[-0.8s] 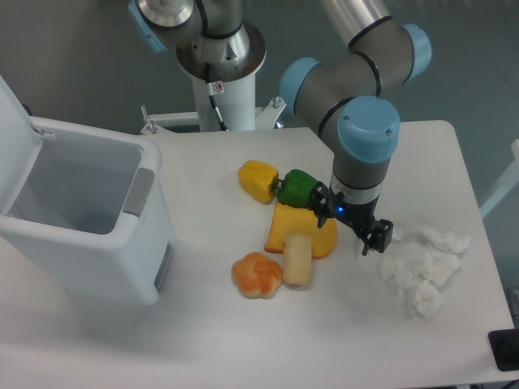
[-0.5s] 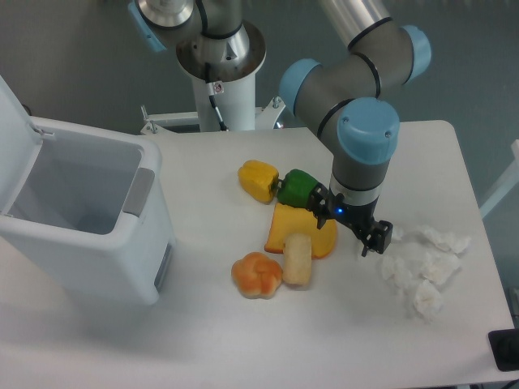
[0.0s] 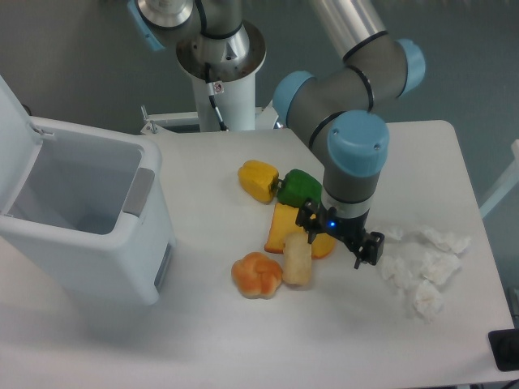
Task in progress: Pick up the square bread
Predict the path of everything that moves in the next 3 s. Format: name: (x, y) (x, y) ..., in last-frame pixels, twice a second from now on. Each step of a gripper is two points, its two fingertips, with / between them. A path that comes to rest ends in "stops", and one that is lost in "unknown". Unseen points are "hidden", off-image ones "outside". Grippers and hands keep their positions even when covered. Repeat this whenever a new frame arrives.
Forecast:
pale rectangular bread block: (298, 259) (298, 259) (298, 259) (298, 259) (302, 259) (307, 261) (317, 267)
black two-finger gripper: (310, 242)/(357, 267) (295, 252)/(339, 277) (280, 261)/(321, 287) (277, 256)/(317, 280) (286, 250)/(328, 270) (297, 255)/(320, 266) (309, 263)/(322, 268)

